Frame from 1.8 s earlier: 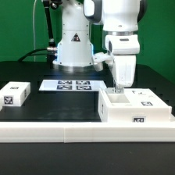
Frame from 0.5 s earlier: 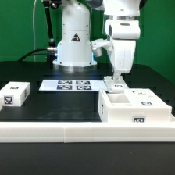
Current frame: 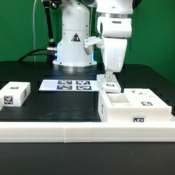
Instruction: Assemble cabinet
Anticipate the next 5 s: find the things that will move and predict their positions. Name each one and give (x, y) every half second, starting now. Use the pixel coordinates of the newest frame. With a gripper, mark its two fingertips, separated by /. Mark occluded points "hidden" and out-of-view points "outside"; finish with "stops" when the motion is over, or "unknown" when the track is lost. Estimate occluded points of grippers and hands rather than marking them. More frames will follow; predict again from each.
white cabinet door panel: (109, 83) (108, 83) (109, 82) (109, 83) (109, 84) (108, 84) (107, 83) (108, 84) (110, 85) (111, 86) (111, 86)
gripper: (108, 79)/(107, 78) (107, 78)/(107, 77) (108, 77)/(108, 76) (109, 79)/(108, 78) (109, 80)/(108, 79) (108, 77)/(108, 76) (106, 78)/(106, 77) (108, 79)/(108, 78) (109, 79)/(109, 79) (111, 81)/(111, 80) (109, 82)/(109, 81)

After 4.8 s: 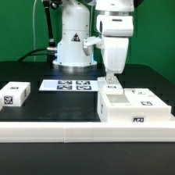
white cabinet door panel: (110, 86) (111, 87) (113, 90) (115, 93) (118, 95) (119, 97) stops
gripper: (109, 81)/(109, 80) (109, 82)/(109, 81) (109, 83)/(109, 82) (114, 89)/(113, 88) (114, 89)/(114, 88) (119, 95)/(118, 94) (119, 96)/(117, 93) (122, 101)/(115, 89) (120, 96)/(113, 86) (113, 77)/(114, 71) (110, 78)/(118, 72)

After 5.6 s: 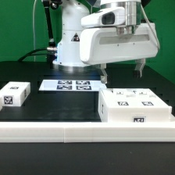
white cabinet door panel: (120, 98) (120, 98) (120, 98) (120, 98) (120, 98) (120, 98) (120, 98) (120, 98) (119, 97) (120, 95) (121, 90)
white cabinet body: (133, 106) (133, 106) (133, 106) (133, 106) (133, 106) (133, 106) (133, 106) (133, 106) (132, 105) (133, 103) (134, 96)
gripper: (108, 83)/(134, 78) (112, 81)/(144, 78) (112, 83)/(145, 83) (111, 92)/(143, 92) (105, 101)/(137, 100) (103, 102)/(135, 101) (105, 106)/(137, 105) (109, 106)/(136, 105) (120, 106)/(123, 106) (122, 106)/(122, 106) (123, 86)/(123, 86)

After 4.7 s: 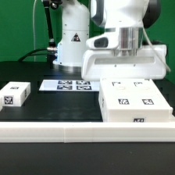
white cabinet door panel: (120, 94) (121, 89) (120, 88) (119, 88) (118, 87) (118, 87) (117, 87) (117, 89) (117, 89) (117, 89) (118, 94)
white cabinet body: (133, 101) (134, 95) (132, 94) (131, 92) (131, 91) (130, 90) (129, 90) (129, 91) (129, 91) (129, 91) (130, 92)
gripper: (123, 100)/(123, 100) (122, 77)/(122, 77) (121, 80)/(121, 80) (121, 69)/(121, 69) (122, 69)/(122, 69) (123, 62)/(123, 62) (121, 64)/(121, 64) (121, 57)/(121, 57) (121, 57)/(121, 57) (121, 58)/(121, 58) (125, 57)/(125, 57)

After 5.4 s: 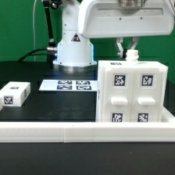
gripper: (125, 58)/(125, 58) (115, 58)/(134, 57) (106, 63)/(138, 61) (104, 68)/(135, 66) (83, 69)/(115, 68) (54, 71)/(86, 71) (38, 71)/(70, 71) (6, 73)/(38, 74) outside/(30, 77) outside/(25, 85) outside/(26, 91)

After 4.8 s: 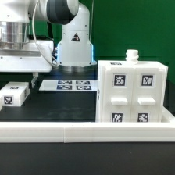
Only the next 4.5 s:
white cabinet top block: (14, 94) (14, 94) (14, 94) (23, 84) (47, 59) (74, 46) (81, 44) (112, 36) (132, 35) (133, 41)
gripper: outside/(27, 88) outside/(26, 94) outside/(22, 94) (5, 82)/(27, 82) (29, 56)/(53, 57) (65, 43)/(91, 43) (65, 45)/(90, 45) (93, 36)/(120, 36) (116, 36)/(145, 36) (113, 42)/(142, 43)

